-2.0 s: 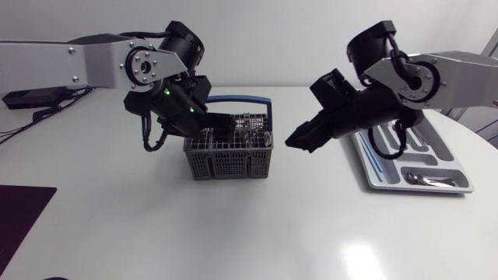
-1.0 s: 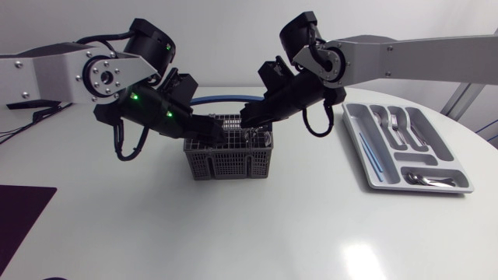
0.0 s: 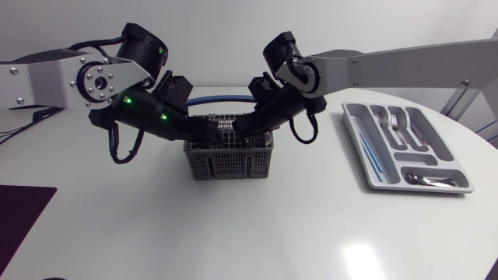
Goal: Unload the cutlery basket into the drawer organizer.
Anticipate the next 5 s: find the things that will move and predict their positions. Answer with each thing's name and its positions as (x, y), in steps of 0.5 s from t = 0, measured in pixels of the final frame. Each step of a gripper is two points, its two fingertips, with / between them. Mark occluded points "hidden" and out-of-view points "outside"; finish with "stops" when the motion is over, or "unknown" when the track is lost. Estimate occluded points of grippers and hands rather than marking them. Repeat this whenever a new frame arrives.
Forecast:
small metal spoon: (248, 142) (247, 141) (246, 141) (247, 140) (249, 138) (251, 133) (251, 133) (253, 125) (292, 120) (360, 136) (428, 159)
robot's left gripper: (196, 143)/(224, 150) (197, 143)/(225, 150) (197, 143)/(225, 151) (197, 143)/(225, 150) (197, 146)/(224, 154) (198, 146)/(225, 154) (198, 146)/(225, 155) (200, 146)/(227, 155) (204, 148)/(231, 158) (217, 151)/(245, 163) (223, 146)/(251, 157)
robot's right gripper: (239, 138)/(248, 135) (241, 133)/(243, 133) (240, 133)/(240, 132) (240, 131)/(240, 131) (246, 132)/(246, 132) (248, 124)/(248, 124) (247, 126)/(247, 126) (251, 116)/(251, 116) (269, 105)/(269, 105) (363, 132)/(363, 132) (438, 156)/(438, 156)

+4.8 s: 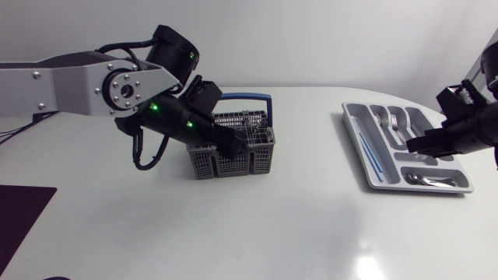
small metal spoon: (421, 153) (441, 168) (433, 178) stops
robot's left gripper: (221, 148)/(249, 160) (227, 146)/(256, 156) (232, 147)/(262, 153) (243, 139)/(273, 144) (247, 136)/(271, 140) (254, 135)/(275, 139) (257, 137)/(274, 141) (265, 135)/(274, 138) (267, 137)/(272, 138) (270, 137)/(271, 138) (274, 134)/(275, 135)
robot's right gripper: (418, 153)/(418, 153) (445, 169)/(445, 169) (435, 177)/(443, 177) (418, 174)/(450, 171) (398, 167)/(433, 161) (378, 167)/(411, 158) (373, 167)/(406, 158) stops

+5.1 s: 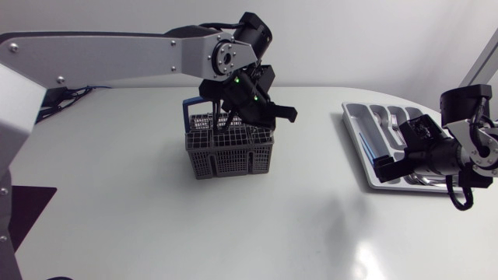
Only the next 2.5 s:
small metal spoon: (268, 137) (268, 120) (265, 106) (269, 121) (268, 157) (277, 166)
robot's left gripper: (273, 132)/(274, 133) (273, 112)/(274, 112) (267, 98)/(268, 98) (271, 111)/(272, 111) (269, 151)/(270, 151) (276, 162)/(277, 162)
robot's right gripper: (372, 169)/(405, 159) (372, 167)/(405, 157) (374, 164)/(409, 153) (373, 163)/(406, 145) (354, 186)/(378, 160) (332, 217)/(343, 183)

